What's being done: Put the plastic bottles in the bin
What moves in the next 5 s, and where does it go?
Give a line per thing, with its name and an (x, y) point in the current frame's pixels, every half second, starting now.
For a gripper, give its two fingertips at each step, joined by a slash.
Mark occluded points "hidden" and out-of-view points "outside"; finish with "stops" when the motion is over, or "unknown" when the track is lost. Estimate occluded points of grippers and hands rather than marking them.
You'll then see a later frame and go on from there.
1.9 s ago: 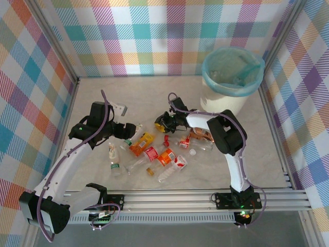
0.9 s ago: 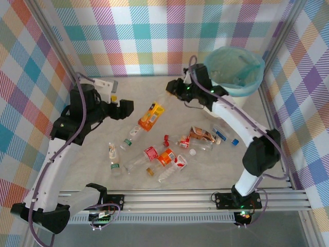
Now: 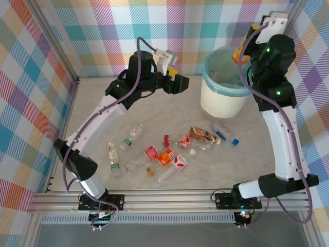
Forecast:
bottle with yellow-orange label: (243, 50) (232, 75) hidden (223, 82) (223, 82) hidden hidden hidden (223, 82) stops
robot's left gripper: (178, 73)/(190, 80) (178, 76)/(191, 83) (178, 79)/(190, 85) (177, 79)/(190, 85) (176, 78)/(189, 84) (161, 82)/(176, 89) (120, 106)/(138, 110) (93, 128)/(115, 128) (86, 133)/(109, 130) (85, 135)/(107, 132) (85, 135)/(107, 132)
robot's right gripper: (255, 26)/(263, 27) (237, 48)/(244, 47) (235, 53)/(242, 52) (232, 55)/(245, 53) (232, 54)/(246, 52) (199, 59)/(212, 54) (154, 122)/(159, 109) (141, 159)/(134, 144) (138, 164)/(130, 150) (138, 164)/(132, 152) (133, 166)/(128, 155)

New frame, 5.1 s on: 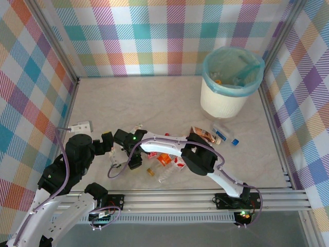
clear bottle with wide red label: (146, 156) (145, 150) (150, 137) (165, 110) (199, 69) hidden hidden hidden hidden hidden hidden
robot's left gripper: (85, 135)/(107, 132) (82, 124)/(106, 121) (82, 95)/(107, 93) (112, 75)/(134, 76) (144, 70)/(161, 71) (150, 74)/(167, 74) (151, 79)/(167, 80) (150, 82)/(167, 83) (149, 83)/(166, 84) (132, 91)/(151, 93) (119, 112)/(138, 115)
robot's right gripper: (132, 166)/(128, 156) (126, 158)/(123, 148) (125, 144)/(123, 132) (144, 109)/(147, 96) (187, 53)/(198, 44) (201, 29)/(213, 21) (201, 49)/(213, 43) (203, 57)/(221, 52) (204, 59)/(220, 55) (171, 81)/(184, 70) (162, 124)/(171, 115)

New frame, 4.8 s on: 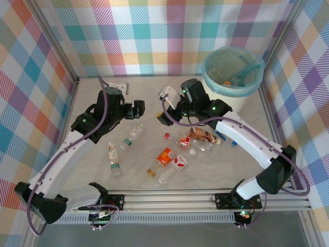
red-capped bottle with narrow red label: (190, 143) (190, 143) (190, 143) (190, 143) (191, 143) (192, 143) (191, 137) (191, 132) (191, 113) (192, 99) hidden
robot's left gripper: (121, 102)/(140, 103) (129, 119)/(145, 127) (155, 145)/(156, 166) (150, 145)/(151, 167) (148, 145)/(150, 166) (148, 145)/(149, 166) (147, 143)/(149, 165) (151, 130)/(155, 153) (147, 109)/(159, 131) (158, 88)/(172, 107) (161, 88)/(174, 105)
robot's right gripper: (158, 115)/(166, 102) (175, 137)/(185, 128) (180, 149)/(186, 139) (164, 140)/(169, 131) (164, 143)/(169, 134) (167, 143)/(170, 136) (165, 136)/(167, 132) (164, 119)/(166, 115) (168, 94)/(170, 91) (186, 49)/(190, 47) (219, 21)/(225, 18)

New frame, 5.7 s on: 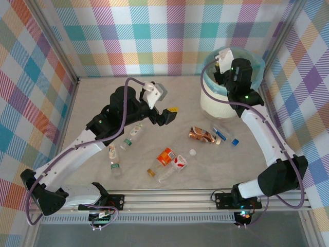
robot's left gripper: (163, 91)/(177, 107) (161, 91)/(176, 106) (159, 91)/(174, 105) (153, 90)/(170, 101) (148, 91)/(165, 101) (144, 90)/(162, 99) (129, 100)/(148, 104) (117, 127)/(133, 140) (118, 152)/(126, 172) stops
robot's right gripper: (220, 63)/(225, 61) (232, 70)/(239, 69) (227, 73)/(241, 72) (226, 66)/(236, 66) (223, 69)/(230, 69) (216, 72)/(230, 72) (186, 74)/(202, 67) (173, 157)/(173, 141) (167, 186)/(158, 170) (168, 184)/(160, 170) (169, 184)/(161, 172)

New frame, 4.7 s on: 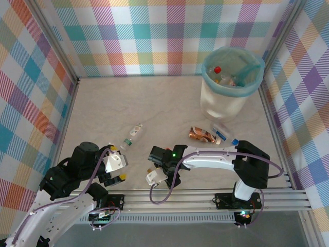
white-capped bottle with white and red label: hidden hidden hidden (173, 144) (189, 105) (210, 73) (219, 73) (227, 73) (229, 74) stops
robot's left gripper: (118, 152)/(125, 173) (118, 152)/(125, 172) (115, 134)/(126, 155) (119, 123)/(132, 142) (124, 118)/(138, 136) (142, 103)/(155, 120) (149, 100)/(161, 116) (150, 100)/(163, 116) (153, 100)/(165, 116) stops
robot's right gripper: (169, 184)/(160, 170) (167, 182)/(161, 173) (162, 171)/(159, 158) (158, 151)/(158, 138) (170, 105)/(176, 94) (209, 53)/(220, 45) (212, 63)/(223, 58) (222, 68)/(238, 65) (226, 61)/(245, 60) (229, 62)/(240, 62) (229, 76)/(238, 77)

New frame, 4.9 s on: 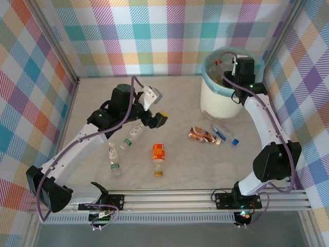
gold-capped bottle with orange label: (158, 160) (158, 160) (158, 160) (158, 160) (159, 159) (161, 159) (159, 151) (178, 108) (215, 75) (229, 60) (232, 50)
robot's left gripper: (155, 100)/(167, 114) (153, 99)/(166, 112) (131, 100)/(149, 105) (122, 122)/(140, 123) (116, 125)/(134, 125) (114, 128)/(133, 128) (114, 123)/(133, 123) (121, 109)/(139, 110) (142, 88)/(158, 89) (162, 81)/(177, 84) (163, 82)/(178, 85)
robot's right gripper: (229, 76)/(238, 76) (225, 67)/(237, 68) (187, 80)/(202, 73) (171, 125)/(181, 118) (154, 147)/(169, 145) (153, 152)/(165, 151) (152, 147)/(161, 145) (169, 98)/(179, 97) (212, 64)/(224, 63) (226, 51)/(238, 51) (229, 39)/(241, 39)

